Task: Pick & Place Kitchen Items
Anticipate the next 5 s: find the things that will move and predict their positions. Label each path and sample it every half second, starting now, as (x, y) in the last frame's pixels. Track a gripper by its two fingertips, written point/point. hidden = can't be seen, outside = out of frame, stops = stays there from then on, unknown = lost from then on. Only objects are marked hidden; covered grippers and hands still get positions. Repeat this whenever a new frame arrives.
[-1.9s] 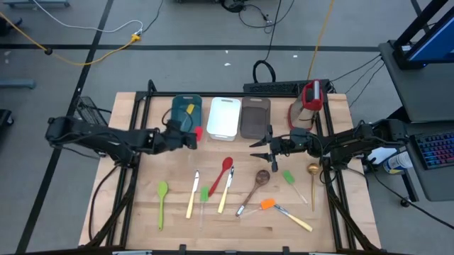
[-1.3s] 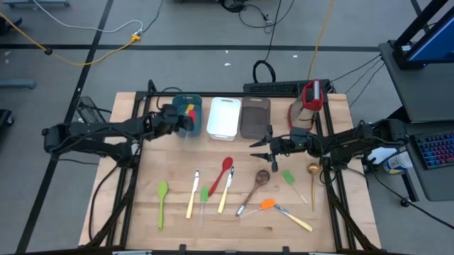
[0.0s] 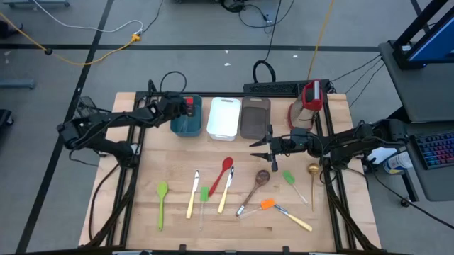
red spatula with clear handle: (188, 115) (185, 118) (182, 121) (179, 122) (177, 123) (176, 123) hidden (176, 123) stops
teal plastic bin: (187, 115) (184, 117) (181, 119) stops
robot's left gripper: (189, 105)/(189, 105) (182, 110)/(183, 110) (178, 112)/(180, 112) (180, 113)/(182, 113) (179, 113)/(183, 113) (184, 109)/(190, 110) (191, 112)/(196, 114) (199, 145)/(203, 148) (199, 166)/(201, 170) (198, 167)/(200, 172) (200, 157)/(203, 163)

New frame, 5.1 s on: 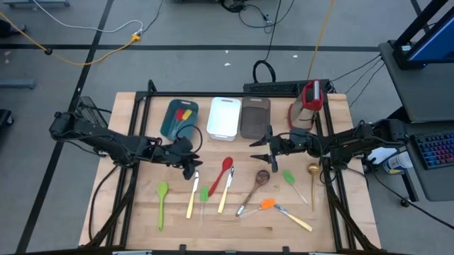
robot's left gripper: (200, 157)/(203, 162) (207, 178)/(207, 184) (209, 181)/(208, 189) (206, 186)/(205, 193) (205, 187)/(203, 194) (203, 191)/(201, 198) (203, 190)/(202, 192) (203, 191)/(202, 193) (202, 191)/(202, 197) stops

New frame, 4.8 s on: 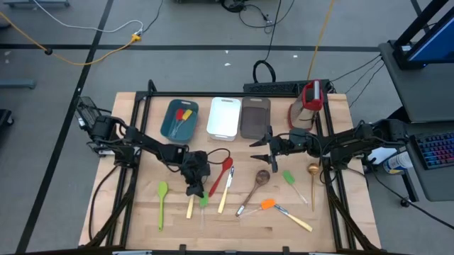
robot's left gripper: (202, 193)/(201, 199) (200, 197)/(199, 202) (201, 197)/(201, 200) (202, 199)/(202, 199) (208, 197)/(208, 199) (209, 195)/(204, 203) (208, 198)/(201, 206) (208, 201)/(201, 207) (207, 203)/(199, 208) (210, 207)/(202, 210) (208, 207)/(202, 208)
robot's right gripper: (250, 156)/(249, 147) (250, 156)/(249, 147) (250, 156)/(249, 147) (250, 156)/(249, 147) (251, 163)/(249, 153) stops

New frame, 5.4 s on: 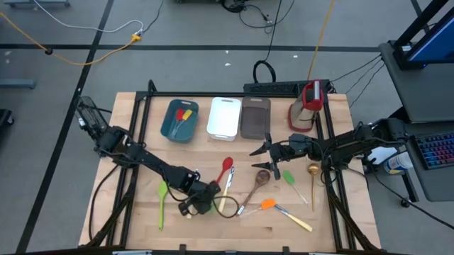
green spatula with clear handle: (206, 212) (205, 197) (200, 176) (194, 155) (191, 134) (191, 125) (191, 120) (187, 116) hidden hidden hidden
robot's left gripper: (208, 203)/(208, 203) (215, 198)/(215, 198) (210, 174)/(210, 174) (197, 146)/(197, 146) (189, 130)/(188, 130) (184, 119)/(183, 120) (180, 103)/(179, 103) (175, 107)/(174, 107) (180, 112)/(179, 113) (185, 114)/(184, 114) (188, 113)/(184, 115)

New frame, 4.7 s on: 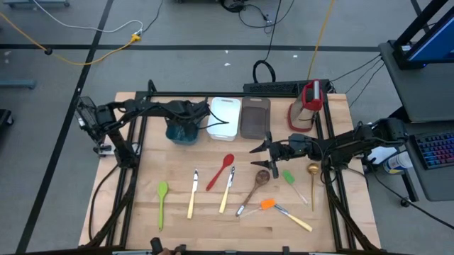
green spatula with clear handle: (295, 186) (295, 186) (295, 186) (295, 186) (295, 186) (295, 186) (294, 186) (295, 186) (284, 172) (272, 158) (264, 144)
robot's left gripper: (187, 114)/(185, 115) (188, 112)/(184, 114) (193, 108)/(189, 111) (205, 100)/(206, 106) (208, 103)/(210, 109) (208, 104)/(210, 109) (208, 104)/(210, 109) (208, 104)/(210, 109) (213, 111)/(214, 117) (217, 118)/(218, 124) (238, 131)/(239, 137)
robot's right gripper: (250, 162)/(249, 153) (251, 166)/(250, 157) (260, 172)/(260, 164) (273, 173)/(274, 165) (283, 176)/(288, 169) (285, 176)/(291, 170) (288, 176)/(292, 172) (289, 174)/(290, 174) (277, 168)/(277, 167) (267, 151)/(267, 151) (262, 137)/(262, 137)

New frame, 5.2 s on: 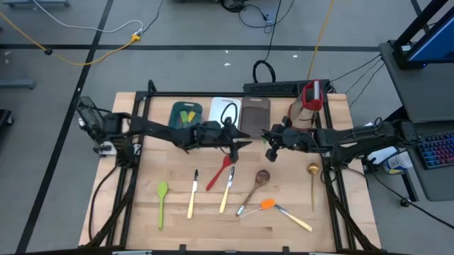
green spatula with clear handle: (263, 138) (257, 136) (252, 134) (249, 132) (248, 132) (246, 131) (239, 128) (227, 122) (212, 115) (197, 110) (187, 111)
robot's left gripper: (251, 136)/(252, 141) (253, 136)/(254, 141) (252, 130)/(255, 140) (252, 127)/(254, 133) (253, 131)/(254, 132) (253, 132)/(253, 133) (242, 127)/(243, 128) (230, 123)/(230, 124) (215, 116)/(215, 116) (197, 112)/(198, 113) (187, 116)/(187, 116)
robot's right gripper: (262, 134)/(262, 134) (257, 128)/(257, 128) (255, 125)/(255, 124) (254, 122)/(255, 122) (254, 123)/(255, 121) (253, 127)/(257, 120) (254, 130)/(259, 123) stops

